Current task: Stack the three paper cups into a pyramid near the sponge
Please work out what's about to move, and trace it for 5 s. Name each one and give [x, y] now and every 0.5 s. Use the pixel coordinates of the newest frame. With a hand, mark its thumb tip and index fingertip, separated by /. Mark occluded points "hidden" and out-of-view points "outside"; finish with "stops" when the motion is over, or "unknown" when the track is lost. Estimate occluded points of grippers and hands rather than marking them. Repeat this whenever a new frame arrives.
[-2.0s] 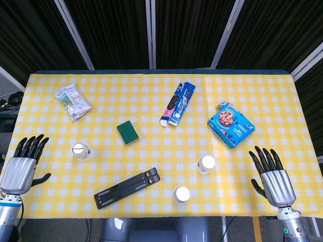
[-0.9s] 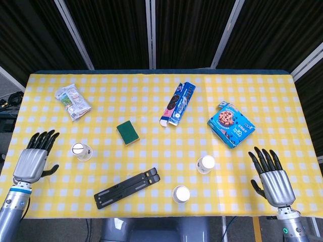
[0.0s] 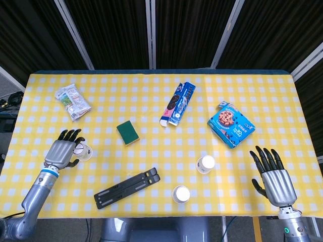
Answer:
white paper cup with black line: [82, 152] [83, 153] [104, 146] [130, 146] [140, 146] stops
left robot hand: [78, 160]/[84, 140] [78, 157]/[83, 143] [98, 150]/[105, 136] [124, 149]/[132, 135] [133, 151]/[142, 134] [130, 153]/[140, 128] [92, 162]/[97, 132] [69, 170]/[70, 139] [64, 170]/[65, 139] stops
right robot hand: [253, 179]/[250, 151] [253, 179]/[251, 151] [253, 179]/[251, 151] [253, 179]/[253, 150] [252, 180]/[251, 151] [252, 180]/[250, 152] [249, 182]/[246, 153] [238, 190]/[232, 163] [221, 205]/[209, 179] [203, 211]/[188, 188] [195, 210]/[179, 189]

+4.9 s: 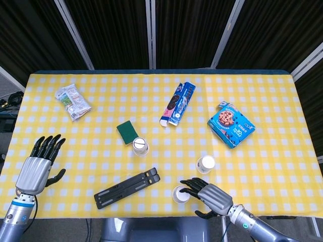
white paper cup: [181, 195] [181, 195] [181, 196] [181, 197] [180, 186] [174, 164] [169, 154] [165, 151] [164, 150] [160, 149] [159, 148]
right robot hand: [195, 212]/[180, 191] [193, 205]/[178, 182] [192, 204]/[179, 185] [190, 202]/[181, 188] [188, 191]/[179, 177] [182, 170]/[175, 155] [175, 159]/[170, 145] [170, 156]/[166, 142] [168, 155]/[164, 142] [163, 153]/[159, 140] [162, 152]/[158, 139]

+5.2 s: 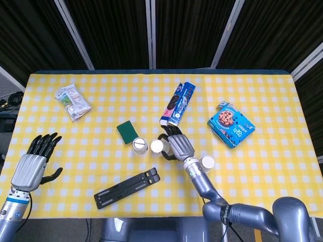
white paper cup: [205, 164] [205, 164] [205, 164] [205, 164] [206, 164] [205, 164] [198, 158] [181, 146] [162, 141] [151, 142] [149, 142]
left robot hand: [62, 168]/[62, 137] [61, 168]/[61, 137] [60, 169]/[60, 137] [59, 170]/[59, 138] [61, 170]/[61, 138] [61, 169]/[61, 138] [61, 169]/[60, 138] [59, 168]/[58, 136] [56, 167]/[55, 135] stops
right robot hand: [162, 152]/[158, 139] [164, 153]/[159, 135] [174, 158]/[169, 133] [194, 171]/[189, 147] [206, 172]/[202, 153] [209, 169]/[205, 152] [202, 164]/[198, 149] [186, 153]/[181, 137] [167, 147]/[161, 131] [154, 148]/[149, 132] [153, 147]/[147, 132]

